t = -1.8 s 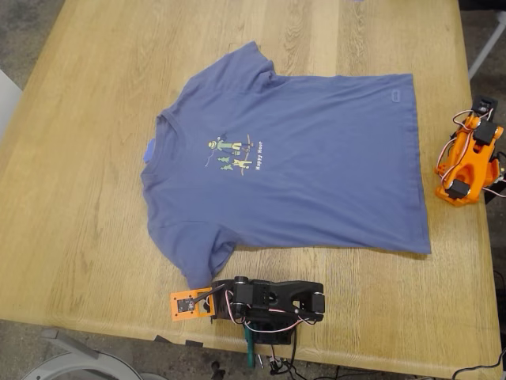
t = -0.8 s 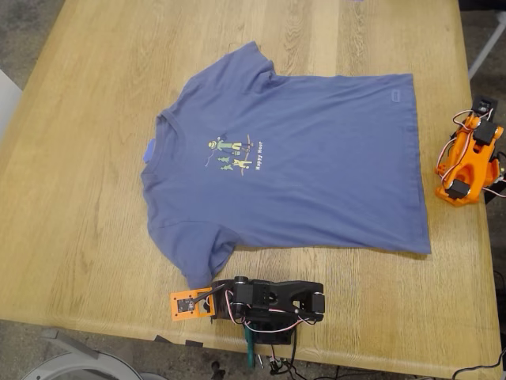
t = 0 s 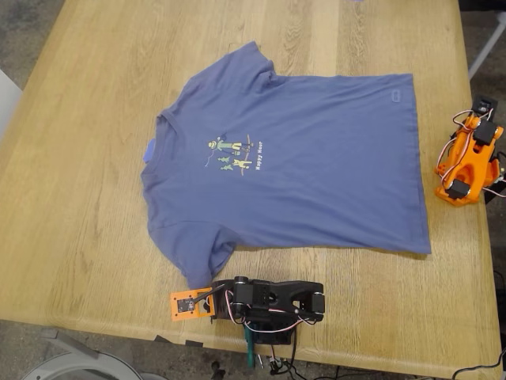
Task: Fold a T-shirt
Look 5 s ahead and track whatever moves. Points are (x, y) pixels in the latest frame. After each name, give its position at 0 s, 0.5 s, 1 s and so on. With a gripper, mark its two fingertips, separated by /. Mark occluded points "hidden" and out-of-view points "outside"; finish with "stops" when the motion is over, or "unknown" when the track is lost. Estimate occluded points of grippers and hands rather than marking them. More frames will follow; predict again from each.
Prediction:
left gripper: (213, 309)/(215, 299) (210, 303)/(211, 294) (188, 290)/(188, 282) (169, 269)/(170, 261) (167, 286)/(169, 251) (175, 299)/(183, 247) (184, 290)/(198, 241) (183, 268)/(206, 229) (185, 230)/(210, 207) (183, 206)/(206, 191) (168, 205)/(189, 188)
right gripper: (454, 137)/(459, 133) (449, 136)/(453, 131) (454, 116)/(456, 112) (455, 99)/(458, 95) (451, 83)/(458, 84) (442, 84)/(458, 81) (431, 96)/(457, 81) (407, 110)/(421, 85) (373, 158)/(370, 128) (328, 169)/(327, 142) (318, 179)/(316, 153)

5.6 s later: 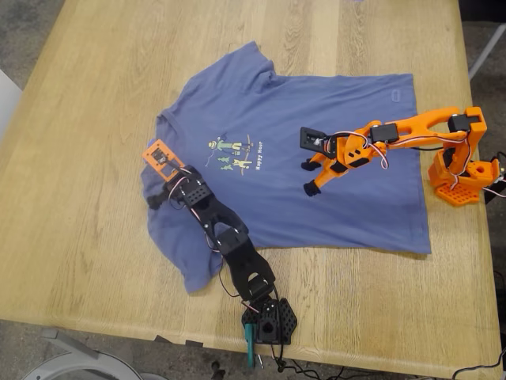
left gripper: (150, 203)/(170, 185) (146, 205)/(165, 188) (142, 206)/(161, 190) (140, 206)/(157, 192) (144, 203)/(157, 192) (149, 199)/(159, 192) (156, 195)/(162, 190) (160, 193)/(166, 187) (164, 191)/(170, 185) (170, 188)/(176, 183) (183, 183)/(189, 177)
right gripper: (307, 191)/(304, 165) (308, 193)/(305, 168) (310, 195)/(306, 171) (311, 197)/(308, 172) (314, 194)/(313, 170) (317, 193)/(316, 170) (317, 194)/(317, 172) (314, 200)/(314, 178) (310, 205)/(310, 184) (303, 207)/(304, 188) (302, 204)/(301, 191)

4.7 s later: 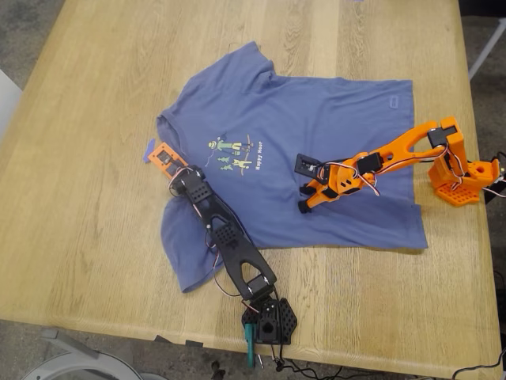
blue T-shirt: (283, 163) (286, 162) (289, 161) (291, 159) (290, 151) (302, 141) (315, 137) (321, 133) (324, 131) stops
left gripper: (174, 187)/(180, 181) (189, 180)/(195, 175) (196, 171)/(203, 167) (207, 158)/(214, 154) (228, 146)/(235, 143) (263, 135)/(271, 132) (311, 142)/(319, 143) (336, 152)/(344, 155) (350, 166)/(358, 170) (352, 175)/(360, 179) (347, 176)/(355, 180)
right gripper: (300, 208)/(301, 189) (303, 202)/(301, 192) (303, 202)/(302, 193) (303, 196)/(301, 189) (296, 170)/(294, 164) (315, 138)/(315, 131) (325, 114)/(325, 109) (334, 103)/(335, 97) (343, 101)/(344, 95) (353, 103)/(354, 98) (357, 104)/(358, 98)

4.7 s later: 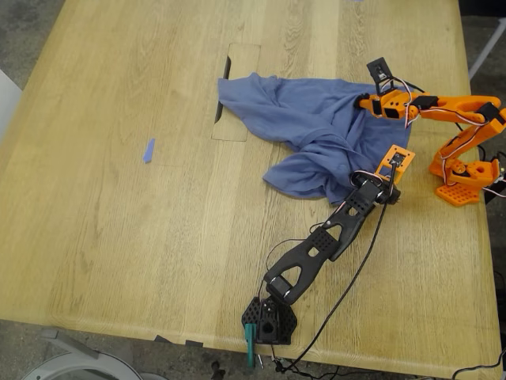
blue T-shirt: (325, 131) (325, 131) (325, 131) (325, 131) (325, 130) (325, 129) (325, 128) (321, 124) (316, 114) (320, 102) (340, 98)
left gripper: (353, 177)/(361, 181) (344, 175)/(351, 180) (347, 171)/(354, 176) (352, 167)/(359, 173) (350, 164)/(356, 170) (345, 160)/(351, 166) (341, 156)/(347, 161) (332, 140)/(339, 146) (327, 112)/(335, 118) (324, 79)/(337, 87) (325, 55)/(348, 72)
right gripper: (356, 104)/(357, 98) (357, 104)/(358, 98) (359, 104)/(359, 98) (360, 104)/(360, 98) (360, 103)/(361, 98) (361, 102)/(362, 97) (363, 101)/(363, 96) (363, 93)/(364, 88) (365, 68)/(368, 62) (370, 42)/(373, 35) (394, 25)/(397, 18)

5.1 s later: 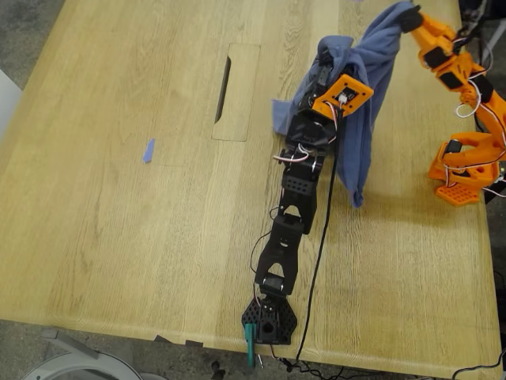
blue T-shirt: (344, 98) (367, 104) (381, 102) (394, 99) (399, 97) (401, 93) (379, 95) (361, 101) (364, 121) (377, 155) (393, 166)
left gripper: (326, 51)/(350, 70) (358, 57)/(385, 78) (364, 63)/(392, 86) (370, 69)/(399, 93) (369, 67)/(397, 91) (361, 64)/(390, 83) (335, 63)/(365, 78) (312, 63)/(342, 75) (314, 77)/(344, 90) (340, 109)/(367, 130) (362, 136)/(389, 160)
right gripper: (399, 22)/(402, 14) (433, 12)/(436, 4) (450, 13)/(453, 4) (467, 13)/(469, 4) (476, 6)/(479, 1) outside outside (450, 6)/(453, 1) (447, 20)/(451, 11) (451, 45)/(455, 34) (461, 59)/(464, 46)

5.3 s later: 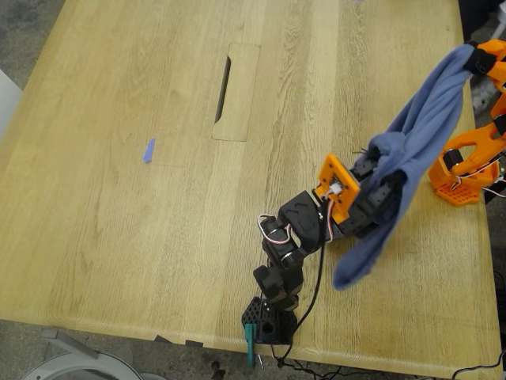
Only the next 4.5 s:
blue T-shirt: (404, 163) (389, 179) (361, 183) (339, 186) (322, 183) (308, 167) (299, 159) (291, 152) (292, 151) (296, 155)
left gripper: (373, 150)/(401, 174) (355, 160)/(380, 180) (321, 167)/(342, 178) (285, 149)/(305, 154) (248, 146)/(267, 147) (228, 140)/(247, 139) (220, 134)/(238, 132) (212, 127)/(230, 125) (217, 128)/(234, 126) (232, 138)/(249, 135)
right gripper: (468, 63)/(471, 50) (457, 80)/(460, 68) (418, 101)/(420, 90) (364, 100)/(366, 91) (318, 96)/(320, 88) (290, 87)/(293, 80) (284, 83)/(287, 77) (279, 79)/(282, 73) (284, 77)/(286, 70) (302, 79)/(303, 73)

